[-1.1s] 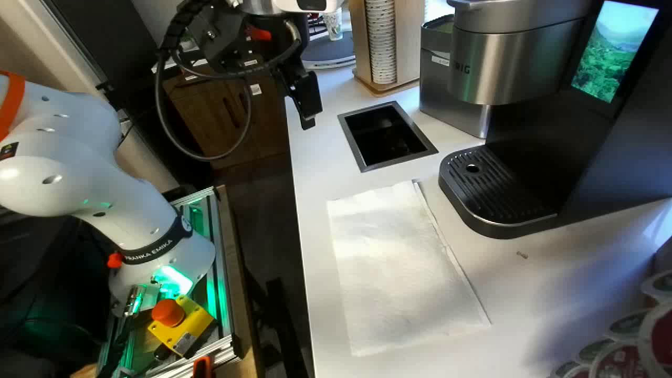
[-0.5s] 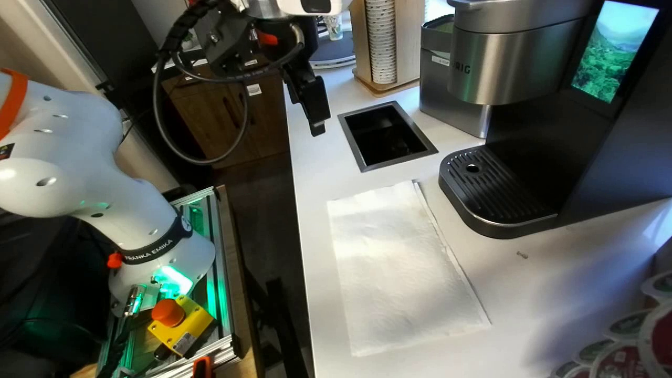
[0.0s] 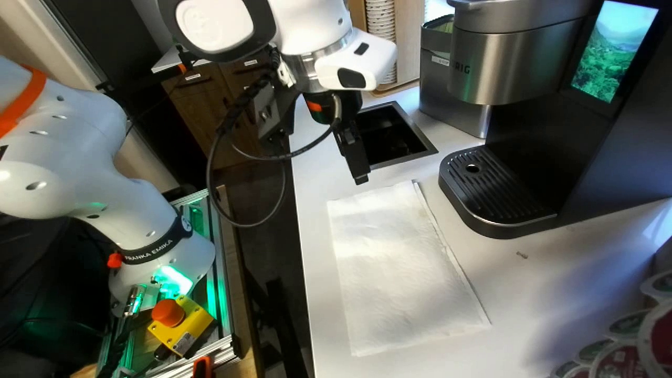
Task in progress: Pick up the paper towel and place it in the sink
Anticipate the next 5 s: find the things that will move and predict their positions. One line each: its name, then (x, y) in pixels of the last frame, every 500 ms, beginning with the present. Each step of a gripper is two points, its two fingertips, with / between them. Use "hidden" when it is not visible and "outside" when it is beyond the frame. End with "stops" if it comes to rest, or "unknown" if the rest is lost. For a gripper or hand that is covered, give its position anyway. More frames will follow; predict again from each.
white paper towel: (397, 268) (397, 268) (397, 268) (397, 268) (398, 261) (396, 224) (395, 176) (402, 137) (400, 123) (405, 131) (410, 140)
gripper: (362, 181)/(347, 149) (362, 215)/(353, 179) (363, 224)/(355, 186) (385, 250)/(378, 209) (391, 257)/(385, 225) (384, 212)/(381, 205) (378, 167)/(378, 166) (392, 120)/(391, 120) (390, 116)/(390, 116) (398, 131)/(387, 121) (399, 132)/(380, 113)

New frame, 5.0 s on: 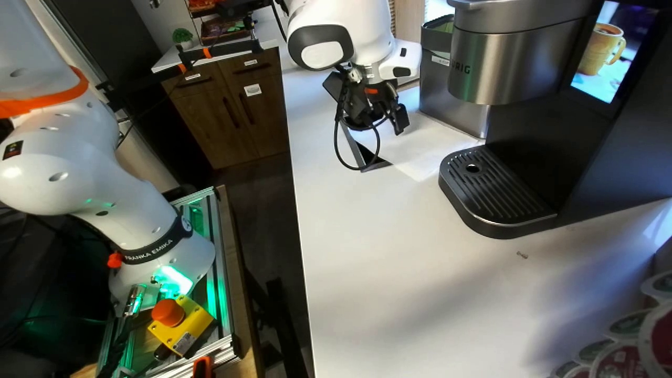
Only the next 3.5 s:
gripper: (399, 132)/(380, 113) (413, 129)/(392, 110) (402, 137)/(393, 130) (381, 155)/(380, 155) (382, 157)/(376, 152) (395, 133)/(375, 119) (386, 132)/(367, 111) (371, 143)/(357, 118)

